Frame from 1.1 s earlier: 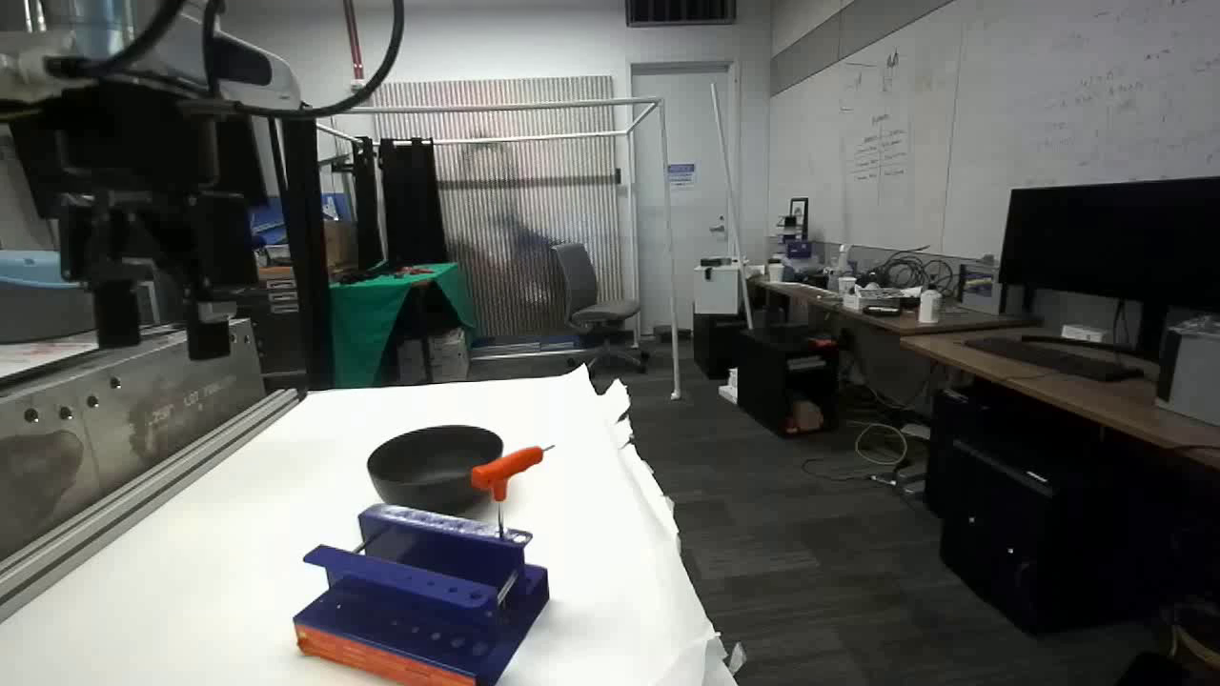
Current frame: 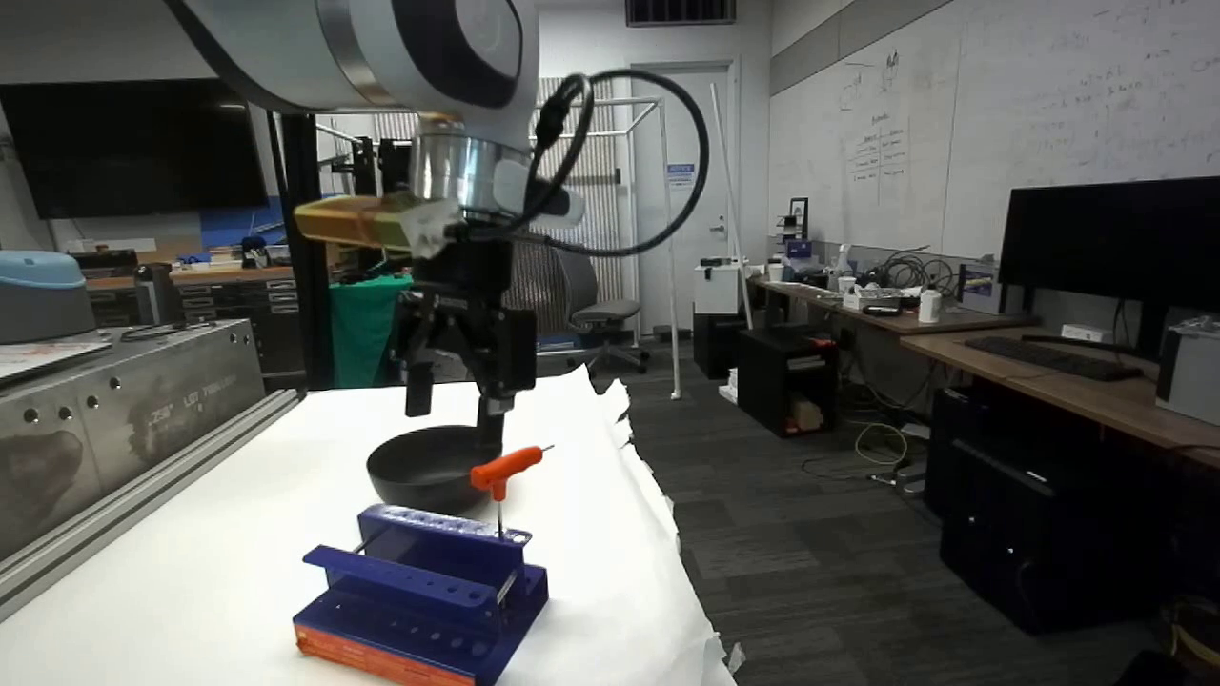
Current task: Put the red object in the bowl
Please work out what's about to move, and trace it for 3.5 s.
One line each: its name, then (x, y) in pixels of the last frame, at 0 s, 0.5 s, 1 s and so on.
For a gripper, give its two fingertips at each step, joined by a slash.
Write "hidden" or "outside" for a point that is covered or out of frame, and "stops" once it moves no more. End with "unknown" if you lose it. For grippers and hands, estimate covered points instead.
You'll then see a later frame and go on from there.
red T-handle hex key: (503, 488) (501, 488) (497, 489) (490, 454) (449, 344) (428, 346) (440, 406) (463, 449)
gripper: (486, 445)/(419, 420) (518, 501)/(454, 470) (499, 514)/(472, 501) (495, 482)/(479, 476) (447, 334)/(433, 330) (424, 339)/(414, 330) (425, 427)/(416, 417) (429, 451)/(412, 428)

